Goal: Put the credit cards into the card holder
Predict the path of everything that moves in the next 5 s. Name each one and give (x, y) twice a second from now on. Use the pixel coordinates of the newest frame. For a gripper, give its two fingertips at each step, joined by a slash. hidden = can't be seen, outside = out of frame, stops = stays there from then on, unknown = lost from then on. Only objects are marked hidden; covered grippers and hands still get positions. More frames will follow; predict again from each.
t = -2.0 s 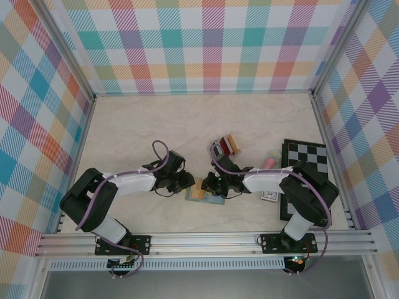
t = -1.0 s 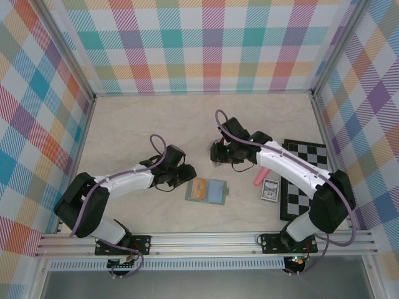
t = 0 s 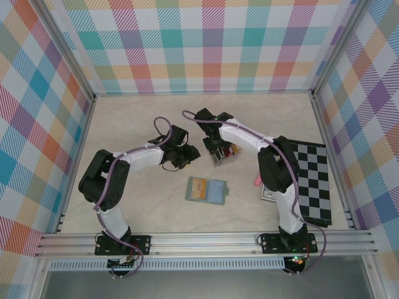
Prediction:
black credit card: (217, 154) (217, 154) (217, 153) (217, 153) (216, 150) (219, 143) (216, 145) (210, 149) (205, 153) (202, 178) (203, 186)
robot's left gripper: (189, 162)/(197, 157) (188, 165)/(196, 160) (188, 165)/(196, 160) (189, 165)/(196, 160) (189, 164)/(197, 159) (192, 162)/(199, 157) (200, 148)/(206, 140) (207, 143)/(208, 140) (202, 151)/(202, 151) (199, 183)/(199, 183) (201, 183)/(201, 183)
robot's right gripper: (214, 149)/(222, 146) (216, 150)/(222, 146) (218, 147)/(222, 145) (219, 146)/(222, 144) (219, 143)/(219, 142) (220, 140)/(220, 140) (222, 139)/(222, 139) (216, 139)/(216, 139) (218, 151)/(223, 154) (217, 186)/(231, 188) (223, 189)/(230, 190)

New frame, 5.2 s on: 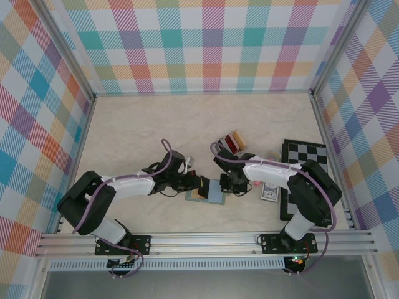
black credit card: (203, 187) (206, 189) (210, 188) (212, 189) (213, 190) stops
robot's left gripper: (202, 185)/(202, 185) (204, 187)/(204, 187) (208, 187)/(208, 187) (208, 188)/(208, 188) (208, 189)/(210, 189) (210, 191)/(216, 190) (210, 192)/(213, 191) (205, 191)/(212, 191) (193, 182)/(203, 181) (182, 182)/(193, 178) (186, 185)/(195, 181)

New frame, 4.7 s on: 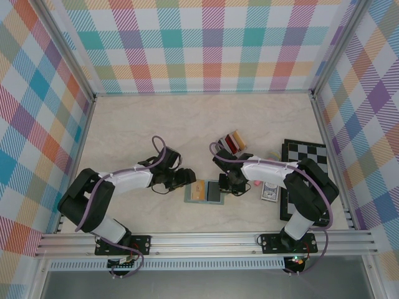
green card holder: (204, 192) (208, 192) (212, 192) (215, 192) (216, 192) (218, 192) stops
robot's left gripper: (183, 185)/(194, 180) (187, 184)/(195, 181) (204, 179)/(211, 176) (208, 184)/(215, 182) (211, 183)/(219, 181) (221, 187)/(228, 185) (213, 181)/(221, 179) (206, 191)/(215, 190) (207, 192)/(215, 191) (208, 192)/(215, 191) (210, 192)/(216, 191)
robot's right gripper: (225, 191)/(228, 192) (225, 191)/(227, 191) (224, 191)/(227, 191) (230, 187)/(233, 188) (232, 188)/(233, 188) (235, 189)/(235, 189) (233, 189)/(234, 189) (233, 190)/(236, 191) (235, 192)/(235, 192) (227, 187)/(227, 187) (221, 187)/(221, 187)

